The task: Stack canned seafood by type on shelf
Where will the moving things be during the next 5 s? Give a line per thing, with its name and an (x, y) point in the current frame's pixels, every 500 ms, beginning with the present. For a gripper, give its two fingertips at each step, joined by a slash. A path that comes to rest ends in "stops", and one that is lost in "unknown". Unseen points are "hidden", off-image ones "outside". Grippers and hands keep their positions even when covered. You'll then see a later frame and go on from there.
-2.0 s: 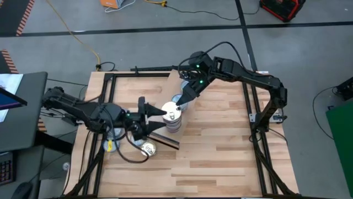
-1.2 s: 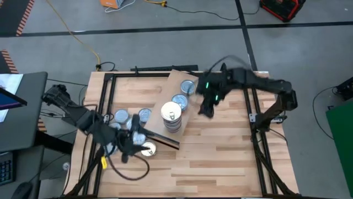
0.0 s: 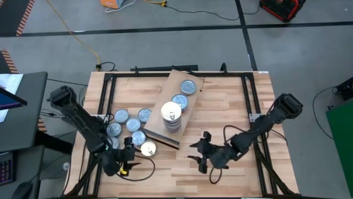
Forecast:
gold-lid can with pink and blue label: (148, 149) (154, 153) (167, 158) (169, 159) (183, 159) (188, 159) (189, 159) (192, 156) (194, 152) stops
robot's left gripper: (142, 153)/(141, 163) (149, 157)/(147, 166) (168, 167)/(165, 176) (155, 156)/(155, 165) (173, 155)/(173, 165) (171, 161)/(171, 171) (170, 159)/(170, 169) (170, 159)/(170, 169) (169, 158)/(170, 168) (171, 163)/(171, 173) (169, 166)/(168, 176)
robot's right gripper: (188, 156)/(190, 146) (190, 157)/(191, 147) (191, 161)/(192, 151) (192, 163)/(193, 153) (193, 163)/(193, 152) (194, 158)/(197, 148) (194, 154)/(196, 148) (194, 156)/(196, 150) (205, 146)/(208, 141) (204, 152)/(206, 146) (197, 158)/(195, 143)

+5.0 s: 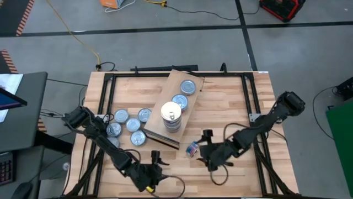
gold-lid can with pink and blue label: (192, 149) (192, 149) (192, 149) (193, 150) (194, 149) (190, 131) (183, 115) (174, 106) (172, 109) stops
robot's left gripper: (169, 166)/(168, 176) (159, 164)/(157, 175) (149, 165)/(147, 176) (149, 163)/(146, 174) (149, 157)/(148, 169) (145, 137)/(145, 150) (144, 119)/(146, 132) (147, 114)/(149, 127) (150, 116)/(151, 129) stops
robot's right gripper: (197, 158)/(195, 143) (195, 153)/(191, 139) (195, 154)/(190, 141) (196, 155)/(193, 146) (196, 155)/(194, 147) (189, 127)/(188, 120) (186, 113)/(184, 107) (175, 105)/(174, 100) (173, 108)/(172, 104) (174, 105)/(174, 103) (174, 108)/(175, 105)

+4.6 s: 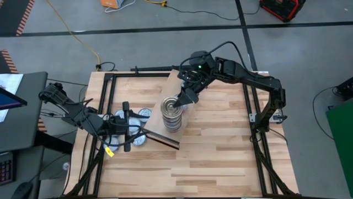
robot's left gripper: (150, 118)/(151, 131) (151, 117)/(152, 130) (155, 114)/(155, 127) (155, 110)/(155, 123) (163, 114)/(163, 128) (163, 112)/(163, 125) (163, 113)/(163, 126) (161, 115)/(161, 129) (140, 138)/(137, 150) (132, 140)/(132, 150) (132, 136)/(136, 144)
robot's right gripper: (173, 106)/(174, 103) (174, 108)/(175, 105) (174, 108)/(175, 105) (176, 111)/(177, 109) (178, 112)/(180, 109) (180, 111)/(182, 109) (184, 113)/(186, 111) (189, 118)/(191, 114) (196, 141)/(198, 129) (183, 156)/(182, 143) (185, 150)/(185, 139)

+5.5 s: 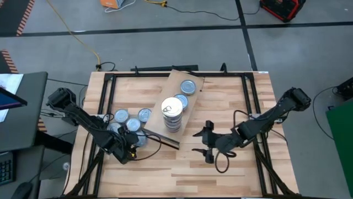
silver can with blue-green label: (139, 139) (139, 144) (137, 145) (136, 145) (135, 146) (130, 146) (130, 147) (130, 149) (131, 148) (133, 147) (134, 148)
robot's left gripper: (133, 138)/(135, 146) (131, 141)/(133, 150) (132, 144)/(132, 153) (130, 146)/(129, 153) (128, 152)/(128, 152) (127, 155)/(127, 155) (128, 160)/(128, 160) (129, 159)/(129, 161) (131, 154)/(130, 157) (131, 149)/(131, 149) (132, 145)/(132, 145)

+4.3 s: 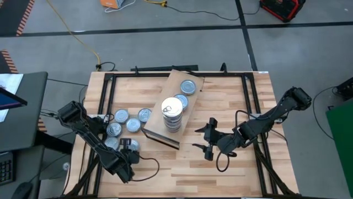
silver can with blue-green label: (132, 146) (134, 147) (135, 148) (137, 149) (139, 149) (140, 149) hidden hidden (141, 155) (143, 154) (145, 154)
robot's left gripper: (129, 152)/(129, 152) (133, 146)/(133, 146) (133, 152)/(133, 152) (132, 153)/(132, 153) (134, 161)/(134, 164) (140, 147)/(140, 156) (143, 142)/(142, 151) (142, 141)/(141, 150) (137, 147)/(137, 156) (138, 148)/(139, 158) (140, 149)/(141, 160)

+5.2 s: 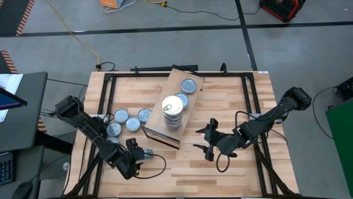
silver can with blue-green label: (146, 154) (145, 156) (155, 160) (161, 163) (166, 156) (167, 157) (169, 156) (180, 150) (198, 126) (195, 95) (192, 92)
robot's left gripper: (142, 151)/(143, 163) (144, 154)/(144, 159) (156, 160)/(156, 166) (164, 160)/(163, 166) (169, 154)/(168, 160) (170, 153)/(169, 160) (169, 151)/(168, 161) (158, 151)/(155, 166) (155, 159)/(152, 172) (156, 155)/(154, 168) (155, 154)/(154, 168)
robot's right gripper: (193, 144)/(196, 132) (194, 145)/(196, 132) (189, 154)/(192, 142) (177, 162)/(178, 149) (170, 164)/(170, 149) (169, 162)/(170, 148) (169, 158)/(170, 151) (182, 159)/(182, 151) (203, 127)/(206, 122) (198, 96)/(200, 94) (196, 94)/(197, 92)

